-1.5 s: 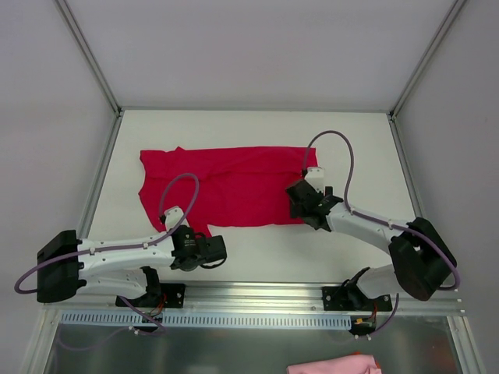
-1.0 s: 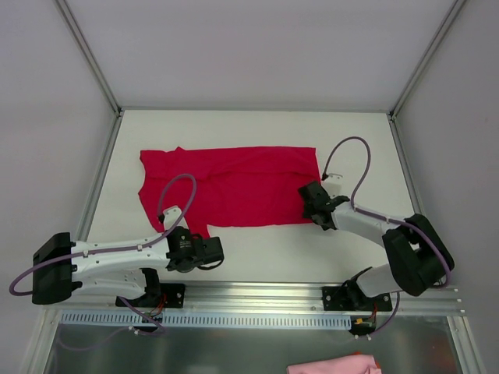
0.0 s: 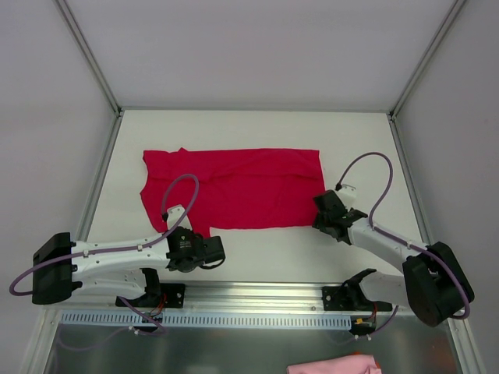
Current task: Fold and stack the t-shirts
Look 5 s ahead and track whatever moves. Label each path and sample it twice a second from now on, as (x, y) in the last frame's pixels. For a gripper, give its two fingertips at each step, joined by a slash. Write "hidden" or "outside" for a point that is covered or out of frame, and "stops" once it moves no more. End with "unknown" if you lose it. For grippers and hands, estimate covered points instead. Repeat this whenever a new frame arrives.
left gripper: (175, 242)/(196, 236) (177, 242)/(197, 236) (179, 242)/(198, 236) (180, 242)/(196, 236) (180, 241)/(192, 238) (183, 240)/(186, 238) (177, 232)/(181, 231) (174, 213)/(178, 212) (172, 199)/(175, 197) (167, 201)/(171, 199) (166, 201)/(170, 199)
right gripper: (314, 226)/(329, 219) (314, 224)/(328, 218) (314, 223)/(328, 218) (314, 222)/(326, 218) (316, 223)/(324, 220) (318, 222)/(322, 221) (320, 208)/(324, 207) (320, 191)/(324, 191) (319, 189)/(323, 189) (324, 209)/(329, 209) (325, 224)/(331, 223)

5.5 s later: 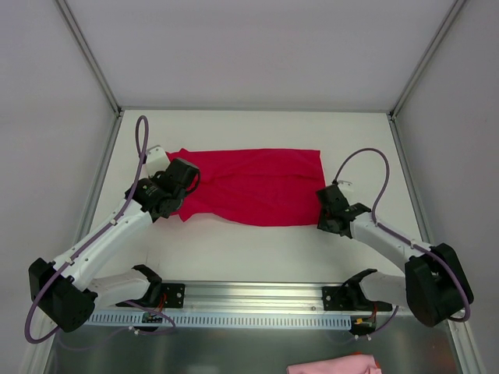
right gripper: (319, 227)/(331, 224) (317, 225)/(330, 222) (318, 222)/(331, 220) (318, 223)/(330, 221) (317, 225)/(329, 222) (316, 225)/(327, 222) (317, 221)/(327, 220) (317, 222)/(326, 221) (318, 223)/(323, 222) (319, 222)/(323, 222) (321, 209)/(324, 209)

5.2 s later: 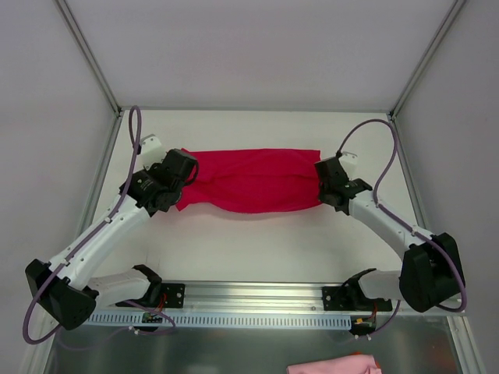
left gripper: (165, 196)/(168, 195) (165, 186)/(168, 185) (171, 174)/(175, 174) (172, 166)/(176, 165) (169, 164)/(173, 163) (168, 161)/(178, 158) (170, 169)/(193, 159) (180, 185)/(203, 173) (186, 190)/(205, 180) (187, 191)/(203, 183) (189, 192)/(202, 184)
right gripper: (321, 200)/(325, 200) (324, 193)/(327, 193) (320, 180)/(323, 180) (317, 171)/(320, 172) (316, 169)/(321, 170) (313, 165)/(325, 166) (308, 162)/(336, 163) (309, 170)/(340, 169) (308, 184)/(334, 187) (308, 189)/(334, 193) (307, 188)/(333, 192)

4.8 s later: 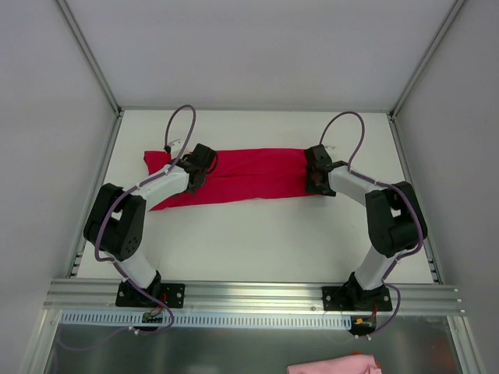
left gripper: (189, 192)/(202, 184) (189, 192)/(202, 184) (193, 191)/(197, 189) (193, 191)/(199, 188) (189, 192)/(198, 187) (184, 194)/(197, 186) (177, 181)/(197, 171) (177, 169)/(200, 159) (180, 164)/(203, 154) (186, 156)/(204, 147) (187, 160)/(213, 149)
right gripper: (307, 190)/(334, 195) (306, 186)/(333, 189) (313, 186)/(324, 189) (316, 192)/(326, 195) (316, 192)/(330, 195) (315, 192)/(334, 195) (312, 192)/(336, 194) (308, 193)/(336, 187) (306, 194)/(337, 182) stops

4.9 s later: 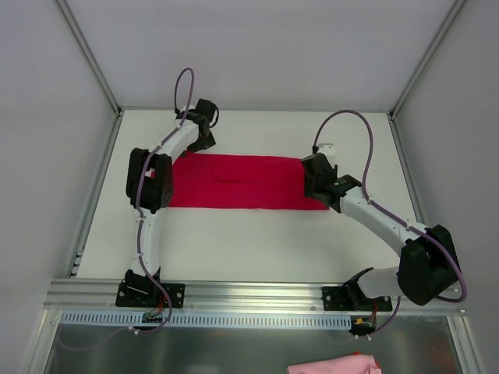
left gripper: (192, 153)/(214, 143) (171, 179)/(207, 165) (178, 181)/(215, 167) (179, 178)/(215, 165) (179, 176)/(215, 163) stops
right gripper: (306, 194)/(336, 182) (301, 195)/(331, 181) (302, 203)/(333, 189) (301, 199)/(329, 191) (299, 195)/(325, 194) (301, 193)/(324, 195) (306, 194)/(325, 197) (304, 198)/(327, 200) stops

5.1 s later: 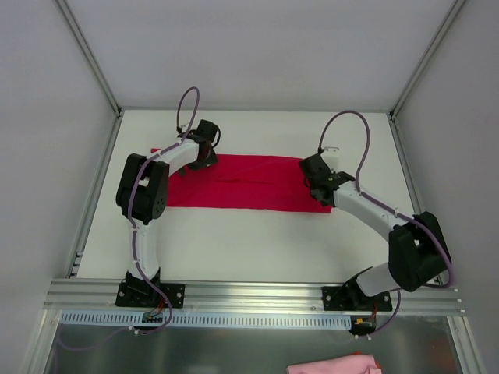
red t-shirt: (239, 182) (239, 182) (239, 182) (239, 182) (239, 182) (239, 182) (241, 182) (248, 184) (256, 186) (262, 192) (262, 193)
left gripper: (182, 174)/(216, 162) (179, 176)/(215, 164) (175, 166)/(217, 157) (192, 180)/(224, 171) (199, 185)/(218, 178) (200, 185)/(216, 180) (201, 182)/(217, 176) (210, 169)/(224, 165) (220, 161)/(233, 159) (222, 164)/(235, 161) (214, 163)/(227, 161)
right gripper: (313, 197)/(329, 204) (305, 198)/(322, 202) (297, 192)/(329, 182) (294, 183)/(326, 176) (290, 173)/(313, 175) (292, 177)/(311, 178) (293, 187)/(311, 187) (287, 214)/(302, 211) (280, 233)/(296, 228) (279, 213)/(298, 221) (281, 209)/(296, 217)

